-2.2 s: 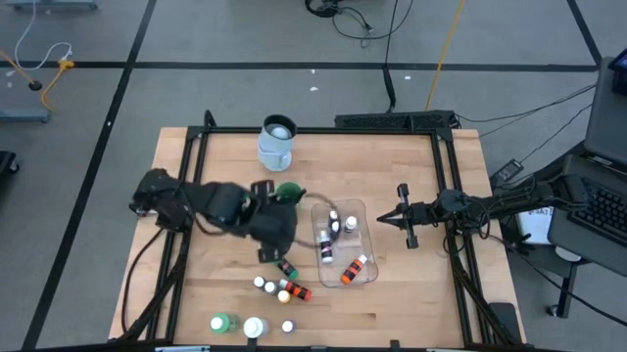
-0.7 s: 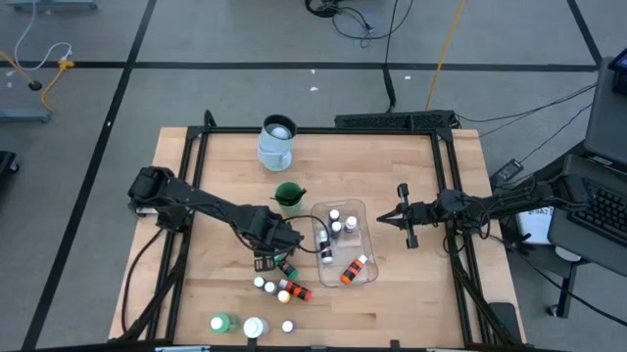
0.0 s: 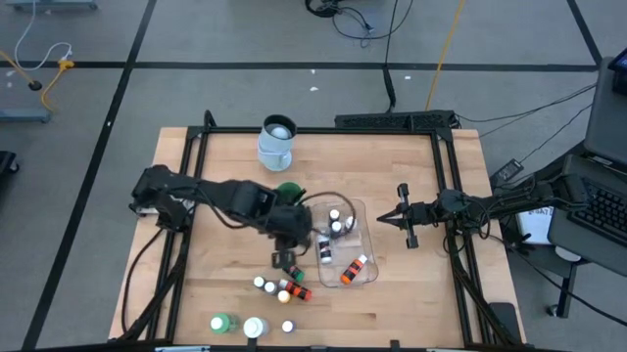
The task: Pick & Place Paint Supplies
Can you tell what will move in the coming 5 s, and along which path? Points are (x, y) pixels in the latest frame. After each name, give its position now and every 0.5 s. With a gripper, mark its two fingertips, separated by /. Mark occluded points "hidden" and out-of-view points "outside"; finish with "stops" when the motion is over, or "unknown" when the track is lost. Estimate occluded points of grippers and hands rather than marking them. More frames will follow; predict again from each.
robot's left gripper: (297, 233)/(297, 241) (334, 238)/(333, 246) (343, 226)/(344, 233) (343, 231)/(343, 238) (342, 231)/(343, 238) (347, 228)/(347, 242) (335, 226)/(332, 241) (299, 237)/(298, 238) (286, 270)/(285, 275) (291, 282)/(287, 301) (288, 288)/(283, 306)

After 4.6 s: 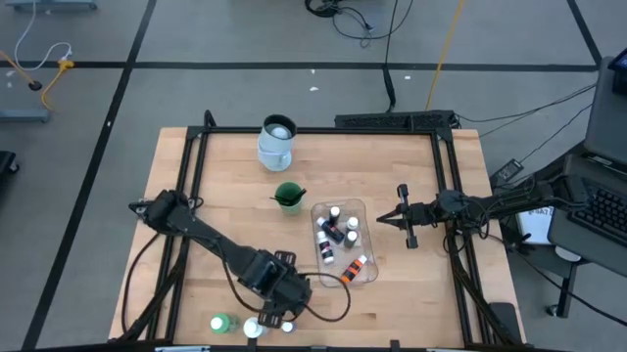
red paint bottle: hidden hidden hidden hidden (302, 281) (296, 289) (294, 291) (301, 285) (296, 289) (294, 291) (299, 286)
robot's left gripper: (290, 283)/(285, 304) (288, 288)/(283, 306) (287, 290)/(283, 306) (285, 294)/(283, 300) (303, 271)/(301, 278) (337, 240)/(335, 247) (337, 239)/(335, 245) (342, 238)/(340, 247) (319, 228)/(315, 251) (270, 270)/(269, 275) (268, 270)/(266, 284)

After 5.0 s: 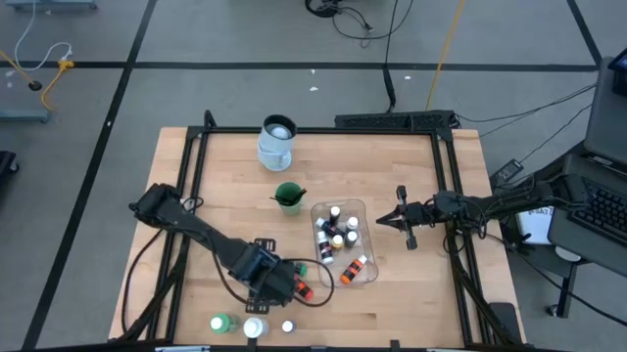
robot's left gripper: (268, 270)/(266, 284) (268, 275)/(265, 297) (271, 276)/(270, 293) (270, 282)/(269, 289) (313, 252)/(312, 260) (338, 237)/(338, 244) (340, 242)/(340, 249) (346, 240)/(346, 247) (345, 235)/(346, 248) (312, 215)/(314, 229) (262, 234)/(262, 235)

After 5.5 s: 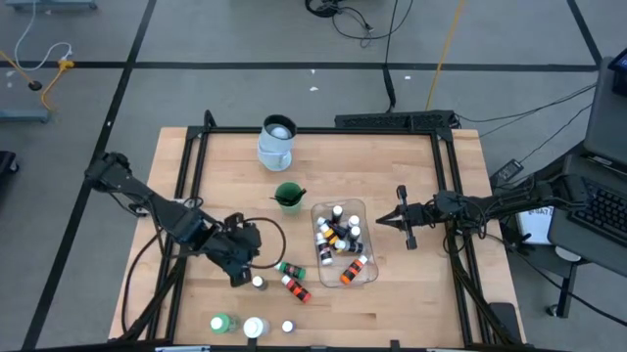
robot's left gripper: (260, 251)/(260, 253) (273, 258)/(273, 260) (279, 257)/(279, 259) (290, 272)/(289, 278) (287, 269)/(285, 277) (293, 246)/(293, 248) (291, 244)/(291, 245) (288, 253)/(288, 255) stops
robot's right gripper: (377, 222)/(377, 221) (377, 222)/(377, 221) (377, 222)/(377, 221) (377, 222)/(377, 221) (377, 222)/(377, 221) (370, 219)/(370, 219) (343, 229)/(341, 219) (332, 260)/(326, 244) (335, 253)/(332, 238) stops

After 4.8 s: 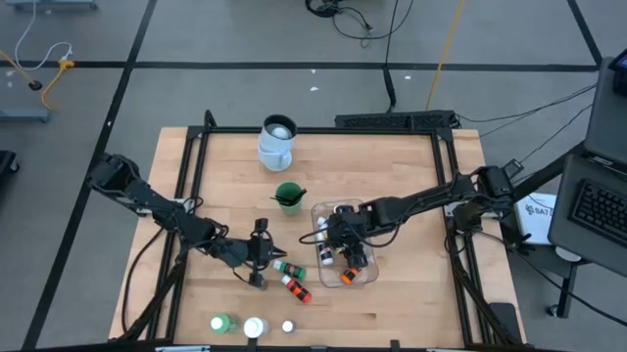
gray paint bottle: hidden hidden hidden hidden (347, 242) (351, 242) (352, 245) (355, 255) (350, 254) stops
robot's left gripper: (287, 254)/(287, 256) (287, 254)/(287, 256) (287, 255)/(287, 256) (287, 255)/(287, 257) (287, 257)/(287, 258) (288, 256)/(287, 257) (288, 256)/(287, 257) (288, 256)/(287, 258) (288, 256)/(287, 258) (287, 257)/(287, 258) (294, 238)/(294, 239)
robot's right gripper: (339, 251)/(337, 237) (339, 251)/(337, 240) (336, 250)/(335, 244) (334, 251)/(333, 244) (345, 242)/(344, 235) (349, 241)/(349, 233) (349, 246)/(348, 233) (349, 245)/(348, 232) (355, 234)/(354, 228) (379, 229)/(379, 229) (381, 216)/(381, 216)

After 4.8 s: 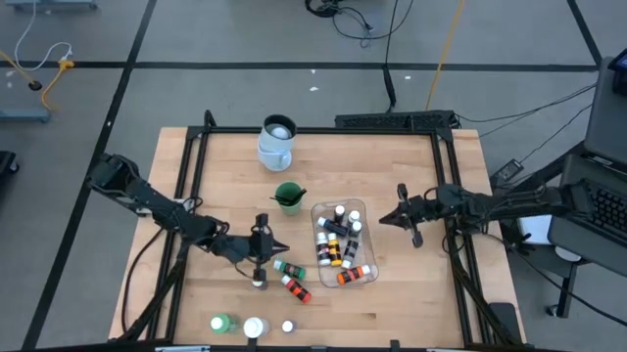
dark paint bottle with white cap: (260, 283) (260, 283) (260, 283) (260, 283) (260, 283) (260, 283) (243, 269) (230, 267) (226, 268) (233, 267) (240, 265)
robot's left gripper: (290, 249)/(290, 250) (299, 235)/(300, 237) (279, 240)/(280, 249) (263, 257)/(265, 272) (253, 264)/(256, 278) (260, 267)/(263, 284) (261, 263)/(263, 281) (262, 262)/(264, 279) (262, 263)/(264, 279) (262, 272)/(262, 273) (280, 264)/(280, 272)
robot's right gripper: (380, 218)/(380, 218) (381, 205)/(381, 205) stops

